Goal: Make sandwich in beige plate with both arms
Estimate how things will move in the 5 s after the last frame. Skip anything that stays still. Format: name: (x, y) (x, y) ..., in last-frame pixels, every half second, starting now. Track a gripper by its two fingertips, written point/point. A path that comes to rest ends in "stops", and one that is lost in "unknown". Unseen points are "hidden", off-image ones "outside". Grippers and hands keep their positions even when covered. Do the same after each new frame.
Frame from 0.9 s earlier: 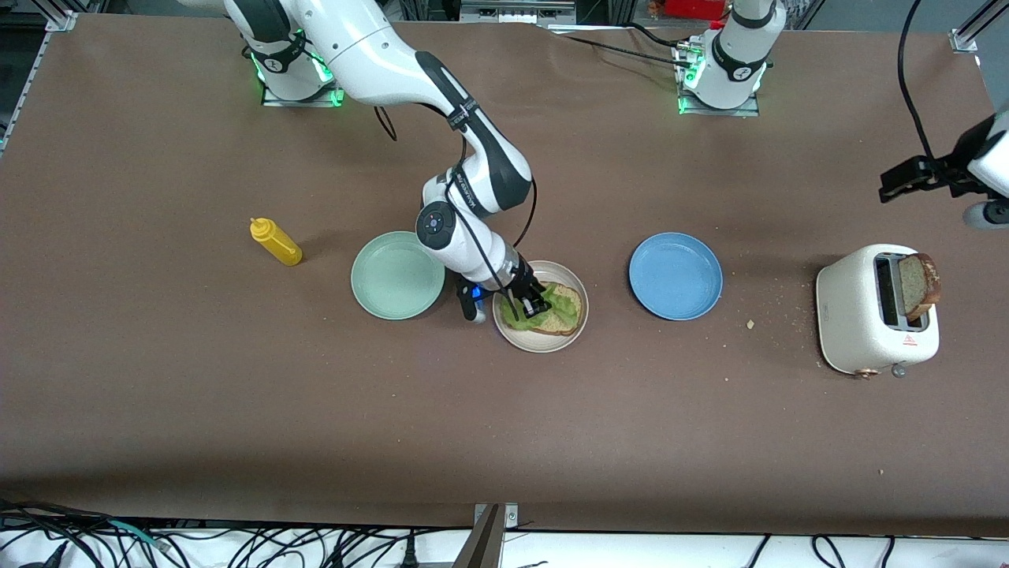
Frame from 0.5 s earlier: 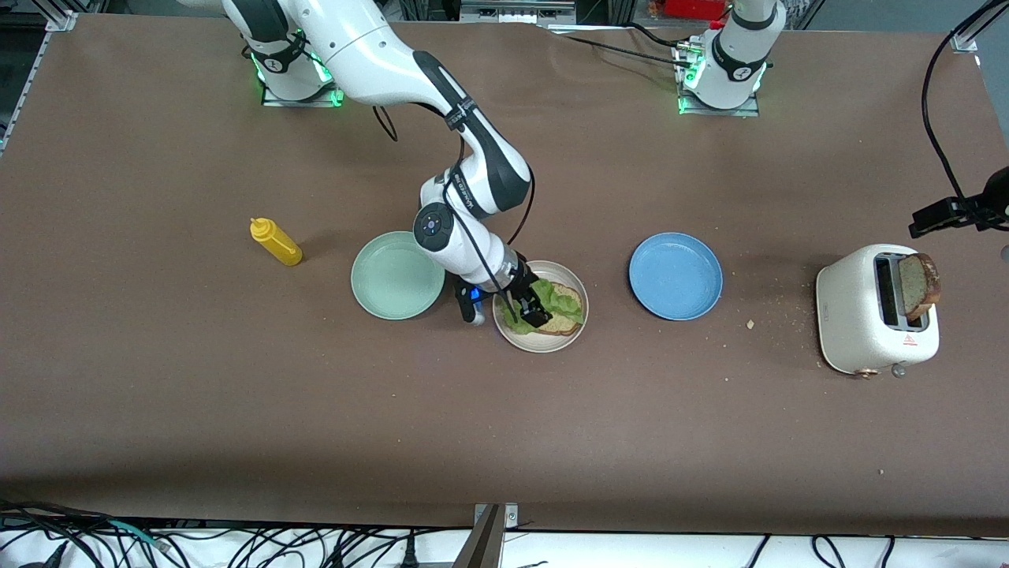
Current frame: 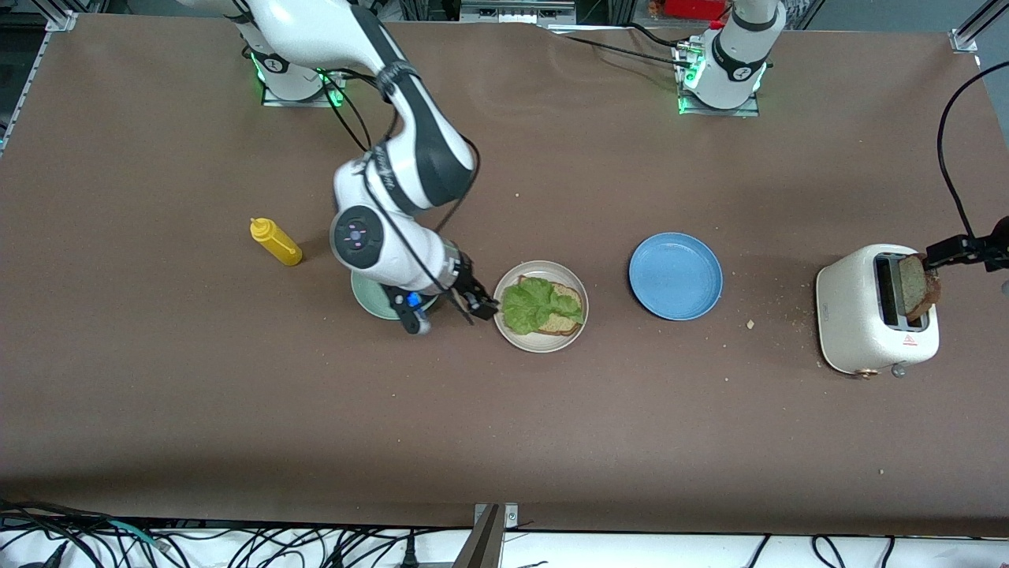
slice of bread: (918, 286) (918, 286) (921, 281) (893, 272) (850, 260) (740, 268) (693, 274) (632, 287) (572, 286) (541, 283) (538, 285)
robot's left gripper: (927, 265)/(984, 266) (910, 284)/(957, 283) (917, 274)/(927, 275) (944, 248)/(948, 248) (879, 241)/(883, 242) (756, 255)/(757, 257) (715, 261)/(716, 262) (647, 284)/(648, 285) (593, 274)/(594, 276) (545, 272)/(547, 273) (560, 277)/(566, 286)
robot's right gripper: (469, 266)/(494, 304) (325, 262)/(367, 288) (235, 264)/(287, 275) (216, 261)/(269, 272) (180, 269)/(235, 277) (127, 266)/(187, 271) (115, 256)/(175, 257) (127, 257)/(186, 257) stops

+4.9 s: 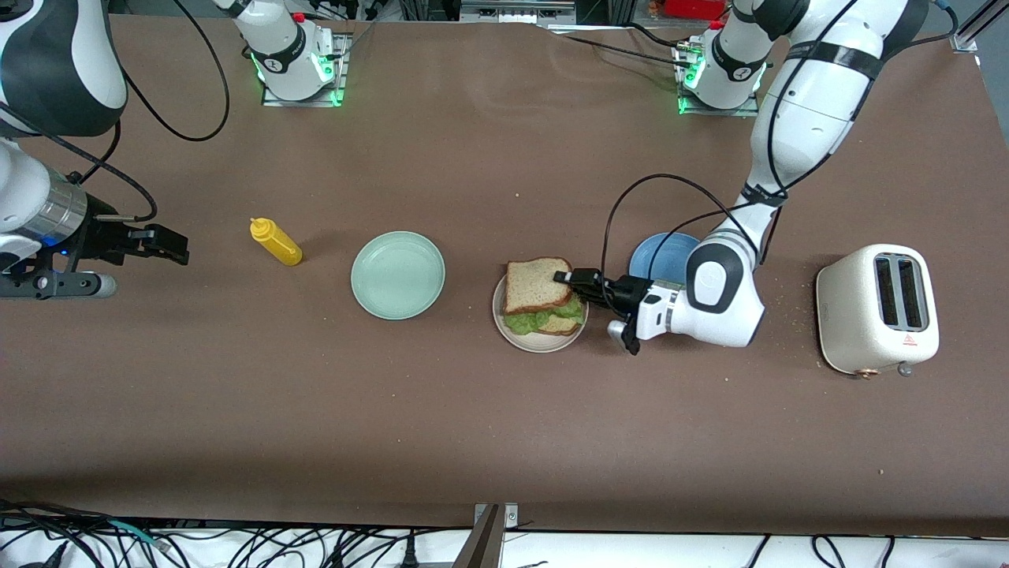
robot's left gripper: (555, 275)/(559, 281) (585, 286)/(596, 305) (694, 308)/(716, 320) (771, 305)/(806, 311) (809, 287)/(853, 289) (847, 272)/(898, 273) (844, 236)/(900, 238) (845, 214)/(906, 214) (855, 188)/(925, 186) (886, 147)/(959, 142) (890, 150)/(960, 148)

